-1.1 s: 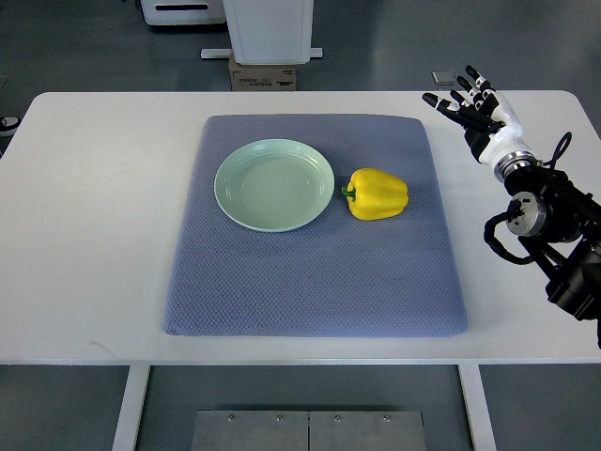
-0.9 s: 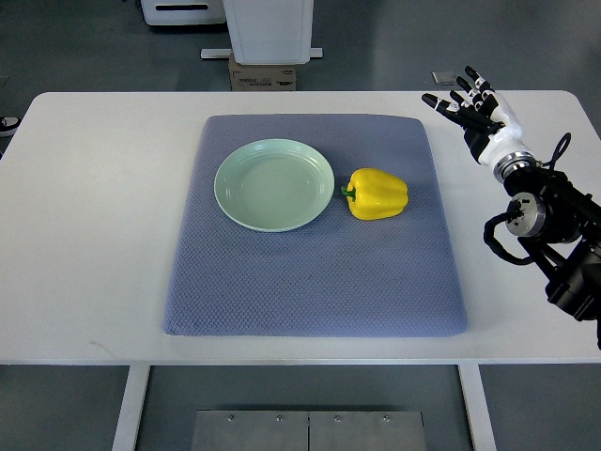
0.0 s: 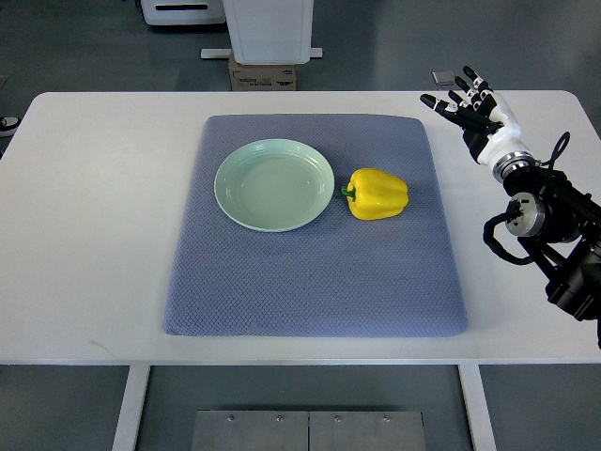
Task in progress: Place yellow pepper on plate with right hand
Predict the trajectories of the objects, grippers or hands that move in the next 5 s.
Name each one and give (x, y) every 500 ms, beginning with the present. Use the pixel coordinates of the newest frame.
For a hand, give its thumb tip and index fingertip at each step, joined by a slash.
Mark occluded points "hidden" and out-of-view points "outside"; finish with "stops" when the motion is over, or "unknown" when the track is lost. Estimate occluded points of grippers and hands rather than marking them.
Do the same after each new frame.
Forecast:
right five-fingered robot hand: (423, 98)/(466, 68) (418, 92)/(458, 60) (419, 95)/(459, 63) (419, 101)/(458, 66) (411, 110)/(445, 63) (394, 140)/(408, 79) (375, 174)/(367, 99) (368, 200)/(342, 120) (374, 212)/(341, 137) (376, 218)/(342, 150) (380, 219)/(347, 161)

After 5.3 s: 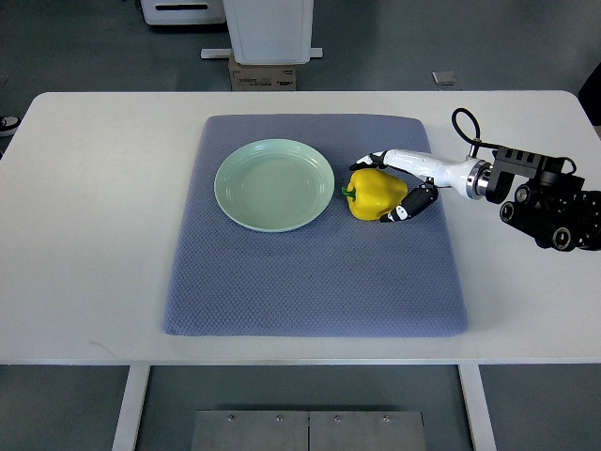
yellow bell pepper: (377, 194) (371, 180) (365, 167) (320, 169) (284, 171) (287, 173) (291, 179) (295, 187) (298, 193) stops
right five-fingered robot hand: (382, 219)/(350, 168) (374, 204)/(347, 155) (366, 190)/(343, 141) (321, 191)/(297, 142) (286, 193)/(261, 144) (288, 195)/(265, 146) (288, 197)/(265, 140) (288, 201)/(262, 131) (280, 196)/(257, 115) (317, 158)/(322, 89) (371, 119)/(408, 66)

